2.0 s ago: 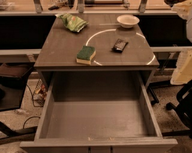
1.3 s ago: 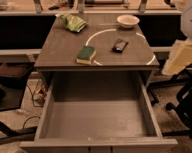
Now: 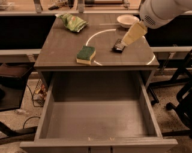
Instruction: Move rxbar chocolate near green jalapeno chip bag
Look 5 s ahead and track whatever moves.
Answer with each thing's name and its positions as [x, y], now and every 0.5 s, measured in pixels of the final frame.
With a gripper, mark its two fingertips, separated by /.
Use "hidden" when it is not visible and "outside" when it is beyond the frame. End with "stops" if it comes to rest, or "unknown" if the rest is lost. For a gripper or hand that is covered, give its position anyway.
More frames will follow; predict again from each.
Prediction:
robot gripper with yellow fingers: [123, 44]/[147, 7] [122, 40]/[151, 9] [123, 39]/[153, 9] [120, 36]/[153, 10] [117, 31]/[151, 16] [115, 27]/[150, 22] [114, 28]/[149, 26] [113, 31]/[149, 29] [111, 33]/[147, 31] [110, 35]/[145, 34] [107, 37]/[142, 38]

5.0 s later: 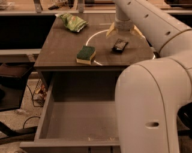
black rxbar chocolate bar: [120, 46] [120, 46] [120, 46] [120, 46] [120, 46] [117, 46] [117, 46] [117, 43] [116, 36] [108, 21] [100, 13]
robot gripper with yellow fingers: [107, 37]/[142, 38] [105, 40]/[140, 41] [106, 44]/[139, 45] [106, 44]/[135, 47] [109, 45]/[131, 47] [112, 44]/[124, 45] [112, 44]/[123, 45] [111, 41]/[123, 42] [111, 34]/[122, 35] [103, 16]/[114, 19] [95, 8]/[106, 10]

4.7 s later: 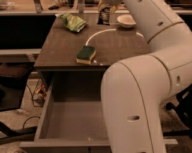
black rxbar chocolate bar: [104, 16] [97, 12] [95, 10] [95, 9] [95, 8] [94, 9] [92, 12] [90, 15] [90, 18] [91, 21] [95, 26]
robot gripper with yellow fingers: [99, 11]/[111, 13] [93, 6]/[104, 9] [90, 5]/[101, 7] [92, 3]/[102, 5] [93, 1]/[102, 4] [92, 2]/[101, 6] [90, 5]/[99, 9] [89, 9]/[97, 13] [88, 12]/[97, 15] [87, 13]/[100, 17] [83, 10]/[107, 20]

